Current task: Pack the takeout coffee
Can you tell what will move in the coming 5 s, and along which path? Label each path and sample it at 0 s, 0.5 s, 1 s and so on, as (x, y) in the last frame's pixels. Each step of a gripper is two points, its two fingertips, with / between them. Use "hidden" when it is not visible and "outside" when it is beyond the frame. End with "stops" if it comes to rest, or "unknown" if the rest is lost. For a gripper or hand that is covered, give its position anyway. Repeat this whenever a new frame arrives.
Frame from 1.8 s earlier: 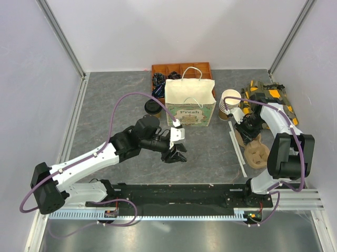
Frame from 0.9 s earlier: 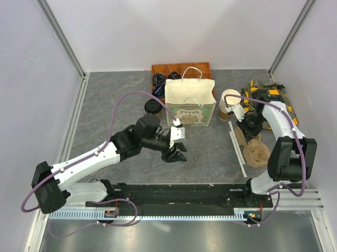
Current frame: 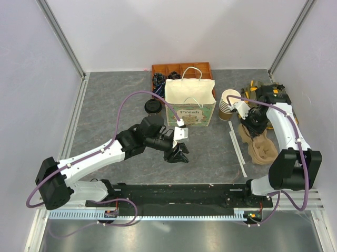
brown pulp cup carrier: (258, 144) (259, 143) (261, 139) (262, 137) (250, 140) (213, 148) (186, 154) (176, 156) (173, 155) (171, 155) (170, 148)
robot's left gripper: (189, 153)/(189, 161) (189, 151)/(189, 159) (190, 149)/(190, 157) (189, 149)/(189, 157) (178, 136)/(180, 143) (141, 123)/(146, 126) (145, 141)/(150, 140) (148, 148)/(153, 147) (153, 148)/(153, 148) (152, 149)/(152, 149) (149, 141)/(149, 141)
robot's right gripper: (252, 137)/(252, 137) (252, 138)/(252, 138) (254, 148)/(254, 148) (255, 131)/(255, 131) (236, 135)/(236, 135) (207, 151)/(207, 151) (177, 160)/(177, 160) (169, 161)/(169, 161) (166, 161)/(166, 161) (171, 159)/(169, 142) (223, 78)/(240, 72)

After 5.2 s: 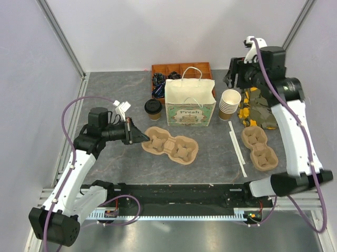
brown pulp cup carrier: (170, 145) (167, 143) (165, 140) (163, 140) (157, 125) (152, 104) (152, 91) (161, 102) (170, 112) (170, 117) (166, 119)
green and cream paper bag: (190, 103) (190, 103) (190, 103) (190, 103) (189, 112) (187, 125) (185, 134) (182, 134) (180, 134) stops
robot's left gripper: (149, 138)/(149, 138) (146, 136)/(146, 136) (144, 135)/(144, 135) (142, 133)/(142, 133) (131, 129)/(131, 129) (124, 106)/(124, 106) (134, 75)/(134, 75) (135, 71)/(135, 71) (152, 96)/(152, 96) (159, 106)/(159, 106) (160, 112)/(160, 112)
robot's right gripper: (224, 79)/(238, 77) (210, 90)/(220, 89) (209, 97)/(216, 96) (212, 95)/(212, 95) (213, 96)/(213, 96) (198, 105)/(198, 105) (192, 108)/(192, 108) stops

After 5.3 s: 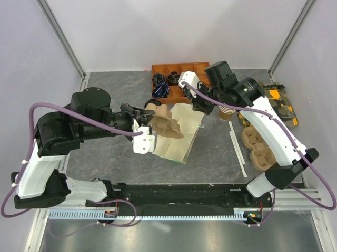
brown pulp cup carrier: (164, 121) (168, 121) (175, 131) (180, 133) (179, 141) (180, 144) (181, 143) (181, 141) (182, 140) (182, 144) (180, 151)
green and cream paper bag: (178, 133) (175, 132) (179, 135) (182, 139) (179, 139) (180, 142) (180, 143) (181, 145) (181, 148) (182, 152) (180, 154)
robot's left gripper: (155, 114)/(155, 114) (164, 115)/(164, 115) (175, 131)/(175, 131) (179, 129)/(179, 129) (179, 141)/(179, 141) (178, 146)/(178, 146) (179, 141)/(179, 141) (180, 136)/(180, 136) (180, 135)/(180, 135) (179, 140)/(179, 140) (180, 148)/(180, 148)
robot's right gripper: (193, 109)/(193, 109) (191, 110)/(191, 110) (189, 111)/(189, 111) (190, 112)/(190, 112) (189, 112)/(189, 112) (187, 119)/(187, 119) (184, 123)/(184, 123) (184, 124)/(184, 124) (184, 123)/(184, 123) (185, 123)/(185, 123) (184, 127)/(184, 127)

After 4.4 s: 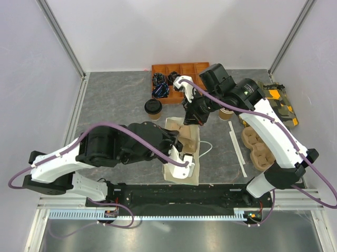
brown pulp cup carrier: (183, 142) (180, 150) (179, 154) hidden (173, 159) (170, 159) (171, 161) (174, 158) (177, 154) (180, 153) (182, 153)
green and cream paper bag: (182, 151) (180, 153) (178, 155) (175, 156) (171, 156) (166, 160) (169, 159) (174, 155) (177, 150) (180, 147) (184, 146)
robot's left gripper: (179, 135)/(179, 135) (179, 148)/(179, 148) (179, 152)/(179, 152) (176, 154)/(176, 154) (177, 143)/(175, 152) (179, 135)/(178, 147) (180, 141)/(178, 149) (179, 132)/(179, 139) (150, 99)/(158, 115) (135, 96)/(150, 107) (141, 105)/(154, 110)
robot's right gripper: (184, 123)/(184, 123) (184, 125)/(184, 125) (183, 127)/(183, 127) (182, 129)/(182, 129) (182, 130)/(182, 130) (182, 130)/(182, 130) (183, 132)/(183, 132) (186, 126)/(186, 126) (192, 125)/(192, 125) (198, 124)/(198, 124) (200, 125)/(205, 118)

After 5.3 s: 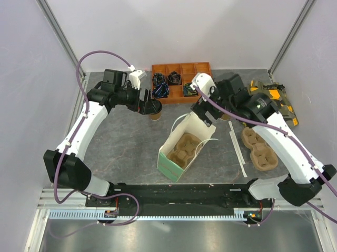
brown pulp cup carrier: (182, 153) (182, 153) (182, 153) (182, 153) (182, 150) (191, 125) (189, 134) (186, 139) stops
green and cream paper bag: (185, 147) (184, 147) (185, 148) (184, 149) (183, 144) (185, 124) (184, 134) (184, 142) (184, 141) (183, 140) (183, 138)
robot's right gripper: (200, 116)/(212, 100) (197, 119)/(198, 98) (188, 127)/(181, 109) (183, 123)/(180, 118) (186, 117)/(186, 117) (197, 107)/(197, 107) (199, 123)/(199, 123) (200, 125)/(200, 125) (200, 124)/(200, 124) (199, 122)/(199, 122) (199, 122)/(199, 122)

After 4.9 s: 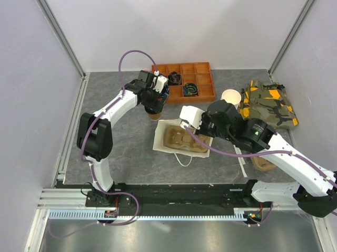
coffee cup with black lid: (154, 109) (154, 109) (155, 111) (155, 111) (155, 111) (155, 111) (155, 111) (155, 111) (149, 115) (144, 123) (142, 128)
robot's left gripper: (148, 103)/(161, 111) (149, 102)/(160, 110) (147, 104)/(157, 110) (146, 102)/(158, 110) (148, 102)/(159, 110) (149, 101)/(160, 109) (150, 102)/(160, 110) (150, 102)/(160, 110) (144, 104)/(154, 111) (135, 112)/(145, 119) (136, 119)/(146, 127)

